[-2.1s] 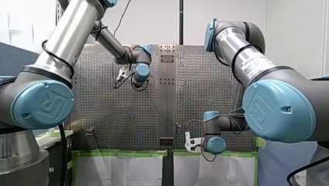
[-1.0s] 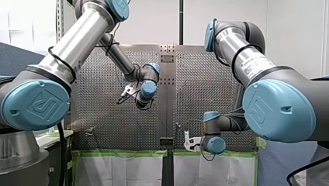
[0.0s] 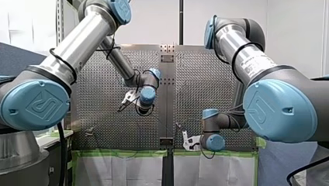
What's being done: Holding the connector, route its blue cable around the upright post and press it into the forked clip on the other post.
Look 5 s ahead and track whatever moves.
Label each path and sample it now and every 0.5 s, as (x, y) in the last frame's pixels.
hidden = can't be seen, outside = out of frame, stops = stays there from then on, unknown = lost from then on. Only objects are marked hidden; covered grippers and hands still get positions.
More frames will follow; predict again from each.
blue cable with connector: (153, 108) (152, 109) (151, 110) (149, 111) (148, 112) (147, 113) (147, 114) stops
robot's left gripper: (144, 111) (147, 120) (149, 124) (156, 132) (159, 131) (163, 134) (165, 132) (166, 132) (169, 132) stops
robot's right gripper: (196, 140) (195, 136) (191, 137) (191, 136) (193, 135) (193, 134) (194, 133) (195, 133) (198, 129) (200, 128) (203, 127)

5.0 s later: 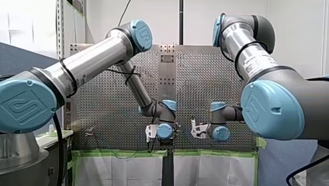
robot's left gripper: (170, 130) (169, 129) (169, 128) (168, 126) (166, 125) (167, 129) (168, 130) (171, 128) (173, 126) (175, 129) (178, 128)
robot's right gripper: (203, 127) (205, 127) (207, 125) (208, 125) (208, 123) (210, 122) (209, 122) (210, 123) stops

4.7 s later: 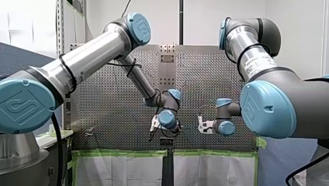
blue cable with connector: (149, 115) (149, 115) (149, 115) (149, 115) (149, 115) (149, 115) (149, 115) (149, 115) (150, 115) (152, 115) (156, 113)
robot's left gripper: (177, 128) (179, 128) (179, 127) (179, 127) (179, 128) (175, 131) (174, 132) (176, 127) (180, 118) (174, 112) (162, 108)
robot's right gripper: (210, 125) (210, 125) (211, 125) (211, 126) (210, 126) (210, 126) (210, 126) (211, 126) (213, 126) (215, 126) (221, 128)

